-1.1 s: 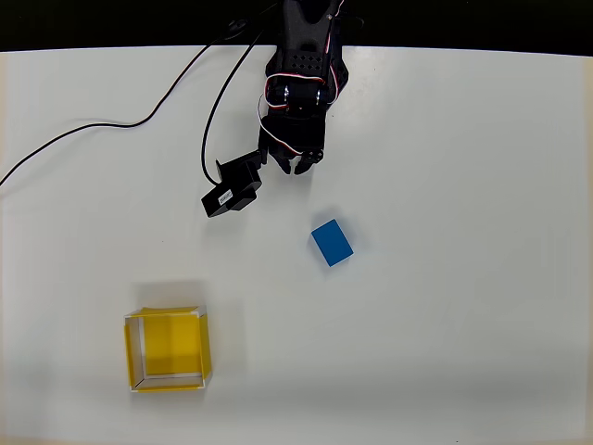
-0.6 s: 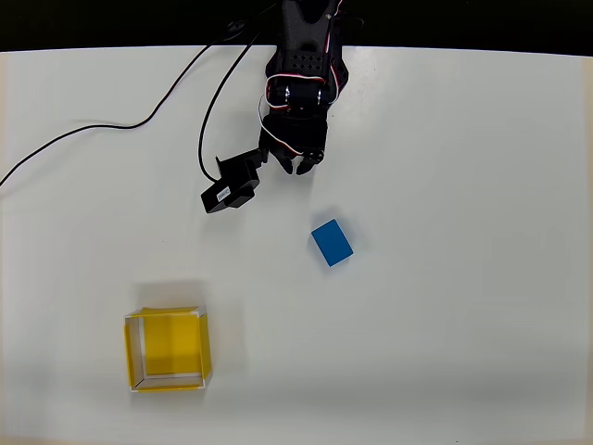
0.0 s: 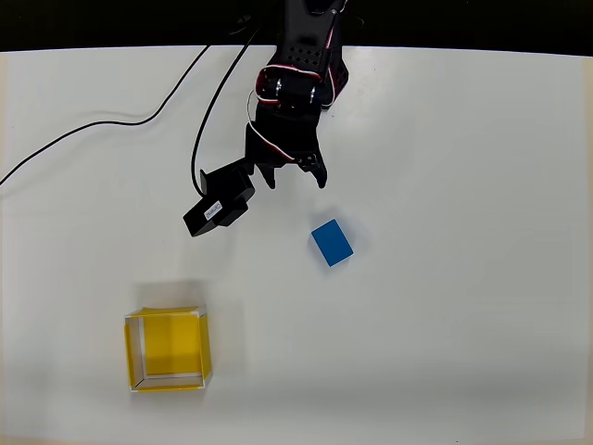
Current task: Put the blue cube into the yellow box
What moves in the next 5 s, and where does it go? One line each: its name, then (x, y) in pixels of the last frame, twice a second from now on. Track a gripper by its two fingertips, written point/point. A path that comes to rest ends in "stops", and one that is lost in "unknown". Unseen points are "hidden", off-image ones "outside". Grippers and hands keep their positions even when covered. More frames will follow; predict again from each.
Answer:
blue cube: (332, 243) (332, 243) (332, 243) (332, 243) (331, 244) (329, 246) (312, 263) (248, 312) (163, 326) (150, 342) (158, 342)
black robot gripper: (273, 188)/(322, 187) (285, 214)/(338, 208) (296, 239)/(355, 229) (305, 258)/(368, 245) (309, 254)/(359, 245) (312, 254)/(349, 249) (297, 272)/(330, 268) (230, 318)/(265, 319) (145, 329)/(180, 338) (132, 343)/(166, 355) (142, 342)/(173, 353)

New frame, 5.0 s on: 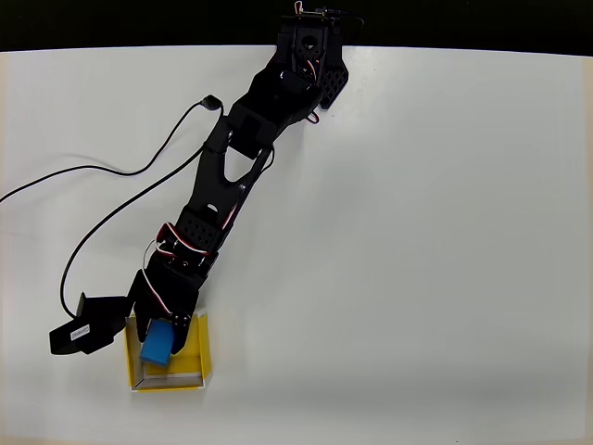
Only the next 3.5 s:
blue cube: (158, 342) (169, 347) stops
black robot gripper: (142, 342)/(173, 353) (136, 348)/(173, 363) (187, 314)/(215, 324) (251, 269)/(266, 272) (288, 227)/(297, 226) (287, 189)/(295, 188) (287, 174)/(295, 174) (289, 174)/(296, 174)

